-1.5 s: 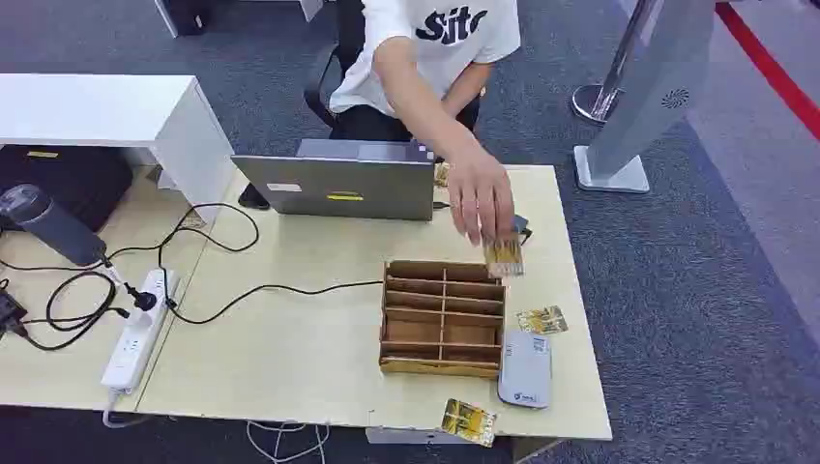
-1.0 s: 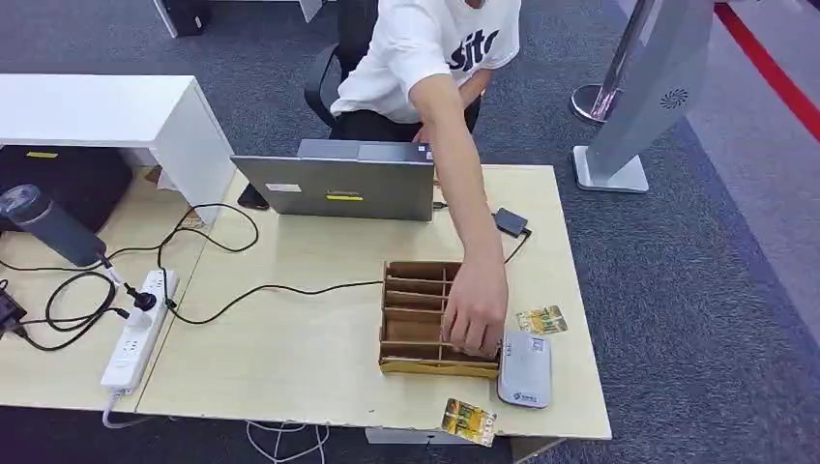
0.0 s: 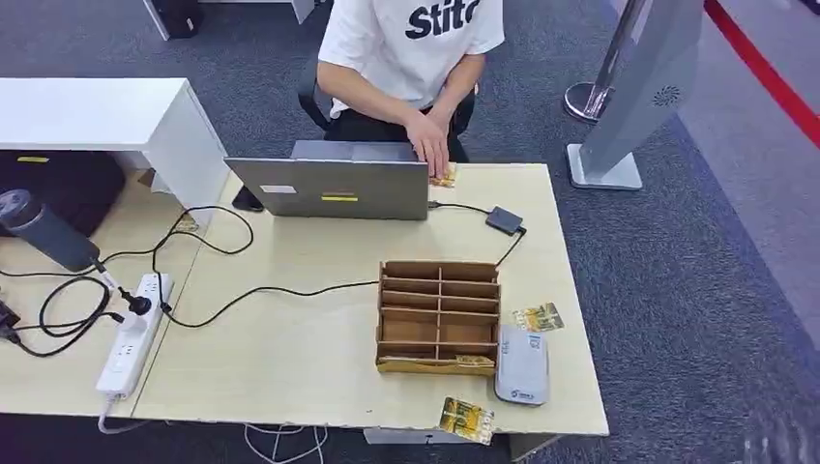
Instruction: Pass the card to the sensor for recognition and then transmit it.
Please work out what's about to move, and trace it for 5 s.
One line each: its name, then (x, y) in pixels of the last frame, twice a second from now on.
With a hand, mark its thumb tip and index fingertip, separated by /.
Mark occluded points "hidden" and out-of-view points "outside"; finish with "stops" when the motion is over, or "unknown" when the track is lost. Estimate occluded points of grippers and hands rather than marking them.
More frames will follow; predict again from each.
yellow printed card: (442, 174) (441, 140) (439, 105) (427, 133) (433, 148) (461, 154) (547, 237) (596, 309) (555, 344) (533, 355) (498, 292)
human hand on the left: (445, 160)/(441, 177) (433, 126)/(434, 135) (422, 92)/(428, 94) (406, 125)/(413, 122) (400, 132)/(407, 132) (371, 98)/(384, 90) (389, 102)/(393, 110) (398, 106)/(402, 121) (394, 108)/(397, 124) (395, 107)/(398, 122) (388, 99)/(391, 114)
human hand on the right: (419, 133)/(422, 146) (420, 136)/(424, 149) (420, 138)/(427, 153) (425, 139)/(430, 153) (421, 133)/(426, 148) (417, 129)/(421, 144) (405, 109)/(405, 125) stops
right robot hand: (717, 459)/(751, 417) (582, 336)/(616, 258) (447, 214)/(482, 99) (424, 162)/(438, 75) (432, 159)/(433, 128) (462, 163)/(467, 141) (548, 246)/(558, 226) (597, 318)/(607, 299) (556, 352)/(561, 332) (536, 362)/(539, 340) (504, 299)/(506, 275)

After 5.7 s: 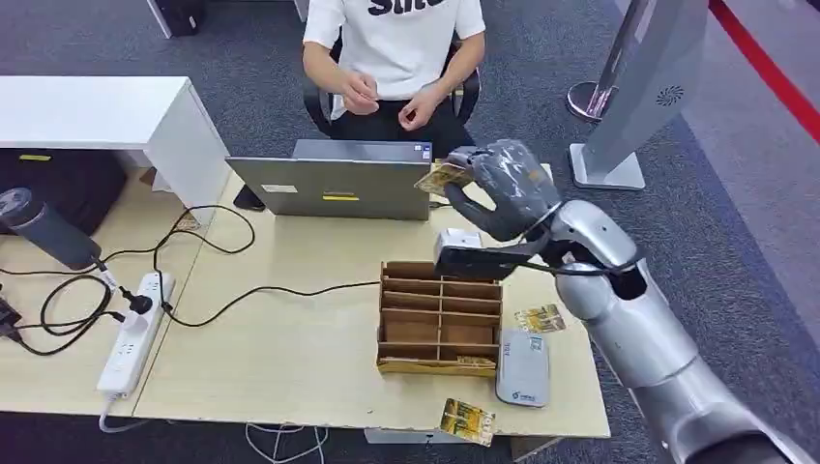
yellow printed card: (442, 178) (366, 149) (357, 143) (347, 129) hidden (447, 172) stops
human hand on the left: (374, 87)/(377, 100) (343, 115)/(324, 123) (340, 134)/(336, 146) (372, 126)/(367, 138) (436, 156)/(436, 169) (454, 162)/(456, 177) (442, 126)/(440, 139) (417, 129)/(414, 139) (413, 138)/(409, 147) stops
human hand on the right: (404, 111)/(405, 126) (416, 123)/(419, 138) (414, 129)/(419, 144) (415, 123)/(419, 140) (419, 118)/(422, 135) (418, 126)/(423, 142) (416, 128)/(420, 142) stops
right robot hand: (450, 187)/(451, 159) (369, 161)/(370, 130) (361, 159)/(361, 129) (360, 174)/(365, 109) (387, 229)/(404, 104) (451, 320)/(464, 230) (464, 393)/(463, 319) (452, 416)/(446, 341) (439, 430)/(423, 357) (436, 435)/(413, 366) (443, 418)/(422, 348)

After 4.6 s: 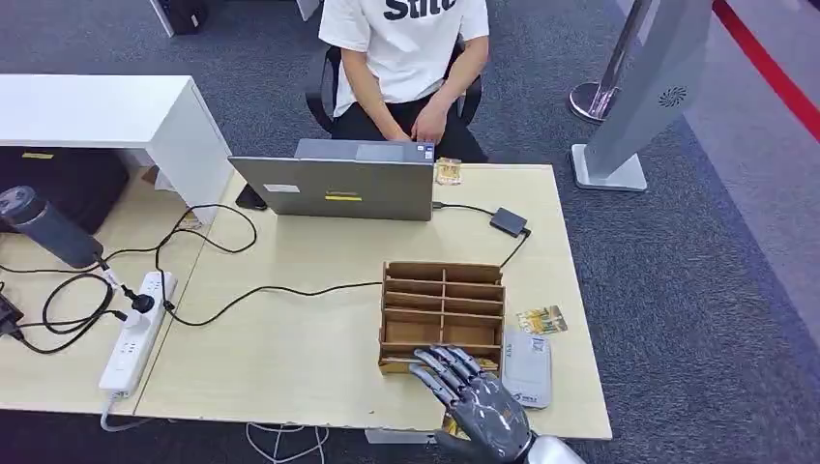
yellow printed card: (477, 365) hidden hidden (477, 365) (477, 365) (477, 365) (478, 363) (479, 361) (473, 325) (447, 249) (421, 166)
human hand on the left: (413, 138)/(409, 147) (413, 138)/(409, 147) (413, 138)/(409, 147) (413, 138)/(409, 147) (413, 138)/(409, 147) (413, 138)/(409, 147) (413, 138)/(409, 147) (413, 138)/(409, 147) (413, 138)/(409, 147) (403, 106)/(403, 116) (397, 105)/(395, 121)
right robot hand: (436, 436)/(411, 368) (445, 413)/(424, 344) (455, 393)/(437, 323) (465, 386)/(446, 319) (469, 385)/(452, 318) (475, 380)/(461, 319) (475, 375)/(463, 331) (475, 370)/(465, 344) (468, 332)/(463, 311) (445, 250)/(445, 227) (421, 168)/(421, 142)

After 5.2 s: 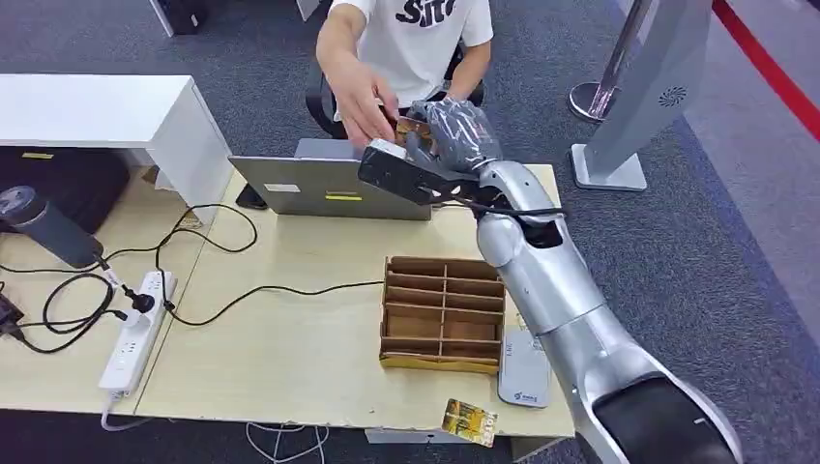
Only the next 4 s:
yellow printed card: (414, 133) (416, 134) (428, 135) (447, 176) (449, 177) stops
human hand on the left: (397, 119)/(392, 138) (400, 126)/(400, 136) (419, 125)/(425, 128) (447, 157)/(446, 173) (453, 163)/(453, 178) (456, 165)/(457, 181) (462, 165)/(459, 182) (468, 164)/(464, 181) (469, 162)/(465, 177)
right robot hand: (413, 138)/(413, 111) (414, 142)/(414, 113) (432, 147)/(444, 109) (513, 200)/(546, 157) (622, 330)/(661, 327) outside outside outside outside

